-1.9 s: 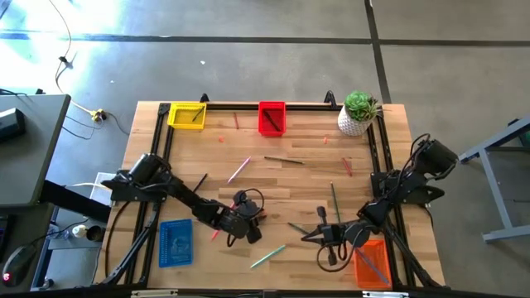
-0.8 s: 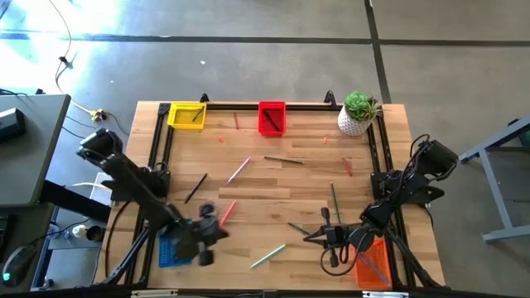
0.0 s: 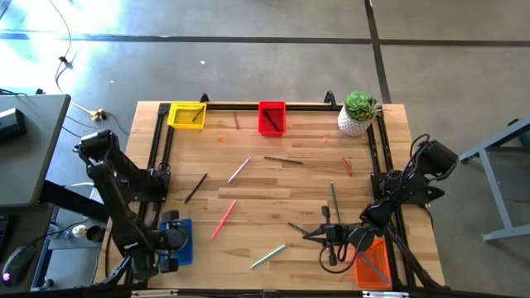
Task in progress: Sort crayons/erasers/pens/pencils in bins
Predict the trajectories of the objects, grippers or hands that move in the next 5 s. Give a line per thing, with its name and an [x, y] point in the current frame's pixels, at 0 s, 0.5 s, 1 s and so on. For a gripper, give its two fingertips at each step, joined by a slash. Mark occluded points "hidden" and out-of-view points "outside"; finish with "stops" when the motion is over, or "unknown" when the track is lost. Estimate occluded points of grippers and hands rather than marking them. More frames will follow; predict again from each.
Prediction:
robot's left gripper: [191, 241]/[191, 241] [189, 238]/[189, 238] [192, 236]/[192, 236] [191, 242]/[191, 242] [189, 240]/[188, 245] [188, 241]/[188, 244] [202, 247]/[202, 247] [230, 242]/[230, 242] [241, 207]/[241, 207] stops
robot's right gripper: [303, 238]/[303, 238] [303, 238]/[303, 238] [303, 238]/[303, 238] [303, 238]/[303, 238] [303, 238]/[303, 238] [303, 238]/[303, 237] [303, 237]/[303, 237] [298, 227]/[298, 227] [297, 196]/[297, 196] [293, 180]/[294, 177] [295, 165]/[297, 160]

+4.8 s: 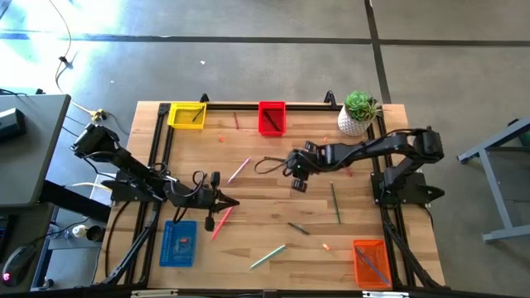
dark pencil: [284, 160] [284, 160] [284, 160] [285, 159] [291, 160] [295, 168] [306, 204] [328, 229] [348, 251] [367, 262] [370, 264]
robot's left gripper: [240, 204]/[240, 204] [240, 204]/[240, 204] [240, 204]/[240, 204] [240, 203]/[240, 203] [240, 200]/[240, 200] [240, 194]/[240, 194] stops
robot's right gripper: [293, 170]/[295, 165] [297, 162]/[299, 157] [296, 166]/[297, 161] [298, 166]/[299, 164] [300, 168]/[301, 166] [307, 177]/[308, 176] [321, 217]/[322, 216] [345, 250]/[346, 249] [361, 274]/[363, 273] [382, 291]/[384, 290] [381, 286]/[383, 286]

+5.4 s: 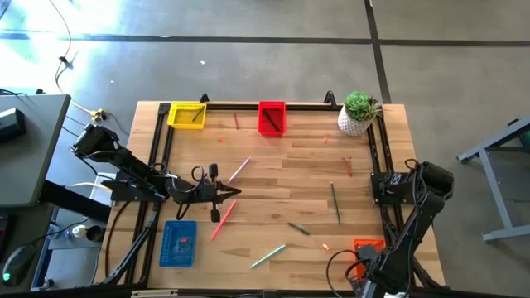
red crayon: [347, 166] [347, 166] [347, 166] [347, 166] [347, 166] hidden hidden hidden hidden hidden [329, 155]
robot's right gripper: [379, 281]/[381, 280] [378, 287]/[383, 283] [334, 251]/[334, 251] [285, 234]/[285, 234] [287, 203]/[287, 203] [288, 199]/[288, 199] [319, 182]/[319, 182] [348, 169]/[350, 168] [348, 165]/[352, 163] [347, 172]/[351, 171] [338, 175]/[338, 175]

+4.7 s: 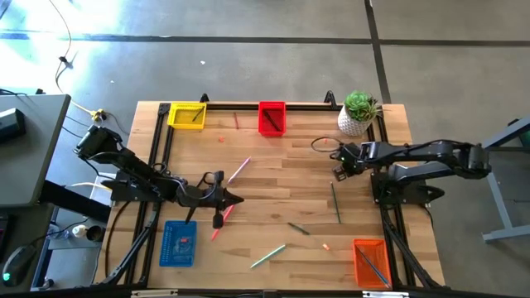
red crayon: hidden [329, 155] [305, 170] [294, 182] [292, 194] [288, 202] stops
robot's left gripper: [244, 201]/[244, 201] [247, 193]/[247, 193] [259, 187]/[259, 188] [275, 197]/[273, 206] [288, 201]/[287, 212] [290, 202]/[289, 213] [289, 205]/[288, 216] [286, 199]/[286, 211] [289, 204]/[288, 211] [290, 206]/[290, 208] [286, 195]/[286, 196]
robot's right gripper: [346, 172]/[348, 171] [325, 176]/[325, 175] [296, 173]/[296, 173] [295, 192]/[295, 192] [293, 200]/[293, 199] [286, 205]/[286, 204] [285, 206]/[285, 205] [285, 205]/[285, 204] [285, 206]/[285, 205] [285, 207]/[285, 206] [284, 203]/[285, 192]

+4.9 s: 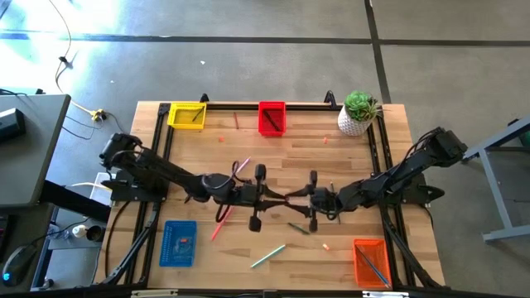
red crayon: [287, 200] hidden hidden hidden hidden [190, 116] [188, 117] [188, 118] hidden [188, 118] [188, 118]
robot's left gripper: [289, 201]/[288, 201] [249, 151]/[249, 151] [208, 103]/[208, 103] [205, 98]/[205, 98] [201, 103]/[201, 103] [202, 108]/[202, 108] [198, 106]/[201, 108] [209, 98]/[211, 100] [239, 125]/[239, 125] [239, 170]/[239, 170] [234, 182]/[234, 182]
robot's right gripper: [284, 203]/[285, 195] [285, 197]/[286, 190] [286, 192]/[287, 191] [288, 189]/[288, 189] [288, 189]/[288, 189] [288, 189]/[288, 189] [288, 189]/[288, 189] [288, 189]/[288, 189] [288, 189]/[288, 189] [287, 184]/[287, 184] [302, 166]/[302, 166]

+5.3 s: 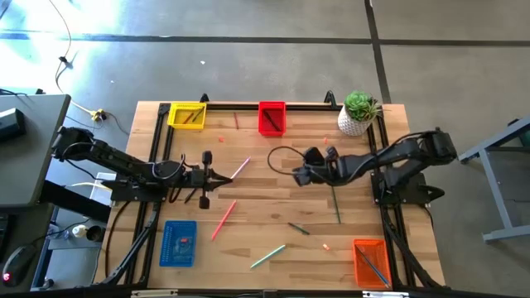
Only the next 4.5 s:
small orange eraser: [325, 140] hidden hidden hidden hidden hidden hidden hidden [274, 188] [277, 202]
robot's left gripper: [233, 181]/[233, 181] [232, 181]/[232, 182] [226, 184]/[226, 184] [224, 183]/[224, 183] [224, 183]/[224, 183] [224, 183]/[224, 183] [224, 183]/[224, 183] [228, 184]/[228, 185] [242, 194]/[240, 200] [271, 209]/[269, 216]
robot's right gripper: [305, 159]/[305, 158] [315, 149]/[321, 146] [320, 150]/[328, 147] [324, 154]/[331, 151] [321, 140]/[329, 139] [320, 141]/[324, 140] [317, 143]/[318, 143] [287, 160]/[287, 159] [274, 189]/[274, 188] [277, 203]/[277, 202]

